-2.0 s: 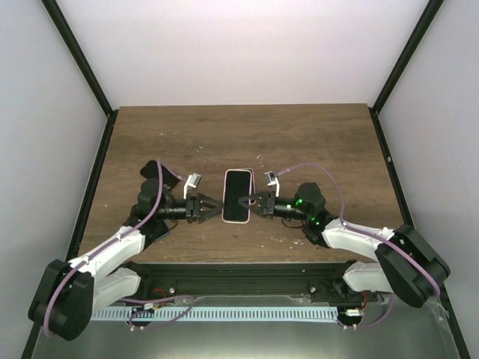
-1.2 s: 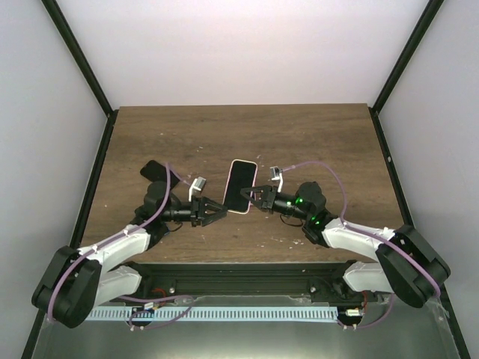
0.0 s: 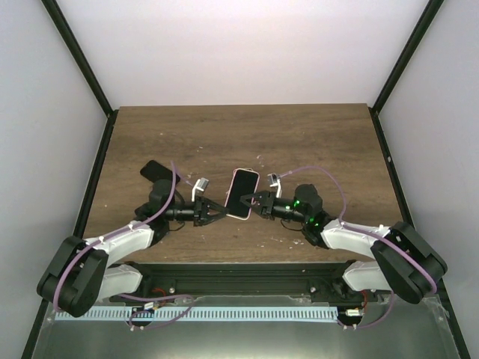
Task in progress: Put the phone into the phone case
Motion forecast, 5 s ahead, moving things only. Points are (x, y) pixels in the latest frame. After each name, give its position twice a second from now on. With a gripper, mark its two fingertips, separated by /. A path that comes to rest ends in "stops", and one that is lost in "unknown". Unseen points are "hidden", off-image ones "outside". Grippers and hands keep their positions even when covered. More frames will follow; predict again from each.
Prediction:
phone in pale pink case: (242, 194) (244, 193) (245, 193) (255, 189) (273, 182) (276, 193) stops
robot's left gripper: (228, 212)/(229, 211) (229, 209)/(229, 208) (229, 210)/(229, 209) (225, 210)/(231, 202) (172, 206)/(190, 191) (142, 220)/(161, 202) (140, 203)/(155, 187) (145, 187)/(151, 181) (147, 183)/(151, 177) (150, 180)/(154, 174) (155, 174)/(155, 174)
robot's right gripper: (241, 199)/(243, 201) (239, 208)/(241, 210) (241, 210)/(242, 213) (250, 208)/(251, 209) (272, 195)/(273, 196) (275, 205)/(277, 207) (274, 191)/(290, 203) (274, 185)/(290, 196) (270, 187)/(286, 197) stops

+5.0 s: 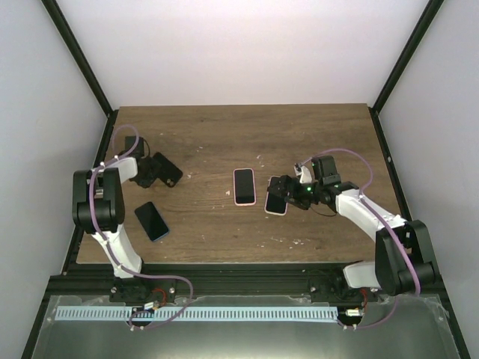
black phone case: (165, 170) (189, 192) (210, 211) stops
blue-edged phone: (152, 221) (152, 221) (152, 221) (152, 221) (152, 221) (152, 221) (155, 219) (162, 213) (164, 212) (164, 212) (173, 209)
robot's left gripper: (156, 175)/(156, 175) (189, 187)/(189, 187) (194, 208)/(203, 205) (160, 207)/(184, 195) (140, 227)/(160, 212) (142, 226)/(161, 212) (144, 224)/(162, 211) (155, 218)/(173, 204) stops

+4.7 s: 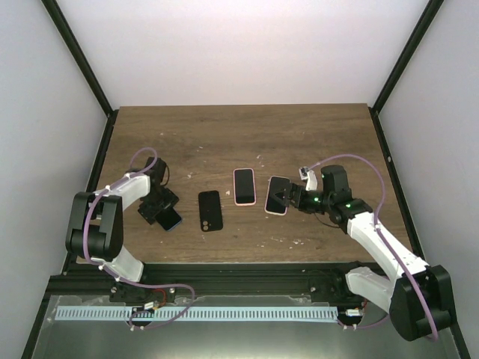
black phone case: (210, 211) (210, 211) (210, 211) (210, 211) (209, 209) (209, 209) (209, 209) (210, 209) (212, 209) (218, 212) (222, 214)
blue-edged phone: (163, 212) (182, 207) (201, 203) (210, 208) (209, 208) (209, 209) (209, 209) (210, 209) (212, 209) (218, 212) (222, 214)
robot's left gripper: (155, 220)/(172, 206) (162, 219)/(179, 208) (189, 206)/(207, 198) (202, 211)/(220, 204) (199, 210)/(219, 204) (193, 203)/(212, 195) (185, 203)/(197, 195) (195, 202)/(202, 197) (201, 203)/(203, 201) (206, 206)/(209, 204) (209, 214)/(213, 210)
robot's right gripper: (271, 194)/(286, 200) (271, 194)/(286, 199) (267, 194)/(282, 200) (263, 197)/(278, 203) (263, 197)/(279, 203) (257, 201)/(272, 206) (221, 210)/(230, 210) (216, 207)/(225, 208) (218, 205)/(223, 205) (222, 203)/(225, 203) (228, 207)/(233, 207)

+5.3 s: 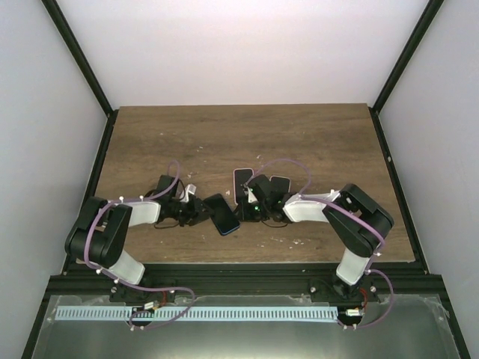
robot's left gripper: (209, 216)/(213, 212) (213, 221)/(215, 219) (212, 222)/(218, 217) (209, 221)/(214, 216) (198, 191)/(207, 184) (204, 193)/(212, 187) (209, 196)/(215, 190) (212, 195)/(217, 190) (211, 195)/(217, 189) (201, 207)/(209, 202) (207, 223)/(212, 218)
robot's right gripper: (233, 215)/(237, 215) (232, 217)/(234, 217) (230, 219)/(234, 220) (230, 220)/(236, 220) (231, 227)/(244, 223) (231, 238)/(246, 229) (229, 233)/(239, 226) (230, 232)/(236, 229) (232, 235)/(241, 231) (228, 222)/(241, 220) (218, 218)/(230, 219)

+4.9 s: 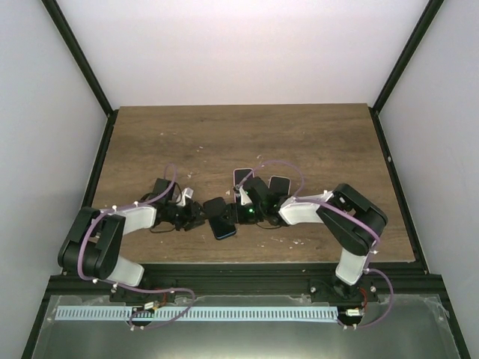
black phone case: (219, 218) (218, 219) (215, 224) (216, 224) (218, 224) (221, 213) (225, 199) (226, 198) (226, 199) (226, 200) (230, 193)
blue-edged phone: (219, 218) (218, 219) (215, 224) (216, 224) (218, 224) (221, 213) (225, 199) (226, 198) (226, 199) (226, 200) (230, 193)
robot's left gripper: (205, 221)/(211, 216) (209, 224)/(212, 222) (207, 228)/(211, 225) (207, 230)/(210, 227) (212, 226)/(214, 224) (214, 222)/(215, 221) (219, 201)/(219, 200) (220, 200)/(220, 199) (220, 200)/(220, 198) (221, 202)/(221, 199) (217, 210)/(220, 203)
robot's right gripper: (219, 218)/(231, 218) (218, 216)/(229, 219) (217, 218)/(225, 224) (219, 221)/(226, 226) (226, 226)/(228, 227) (225, 219)/(232, 221) (234, 210)/(241, 212) (237, 212)/(237, 212) (237, 214)/(237, 214) (237, 215)/(237, 216) (239, 203)/(239, 204)

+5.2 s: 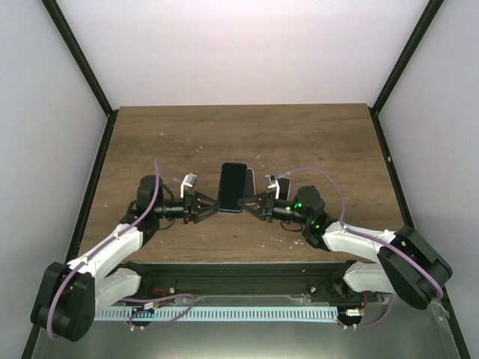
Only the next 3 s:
black phone case: (232, 188) (232, 189) (230, 193) (211, 195) (208, 199) stops
blue-edged phone: (232, 188) (232, 189) (230, 193) (211, 195) (208, 199) stops
robot's left gripper: (218, 209)/(220, 204) (219, 207)/(220, 206) (212, 206)/(217, 202) (178, 192)/(199, 188) (172, 193)/(195, 191) (173, 195)/(195, 190) (175, 182)/(197, 178)
robot's right gripper: (239, 201)/(239, 202) (238, 203)/(239, 204) (236, 206)/(237, 207) (217, 206)/(218, 206) (211, 207)/(216, 210) (218, 191)/(236, 196) (269, 178)/(291, 183)

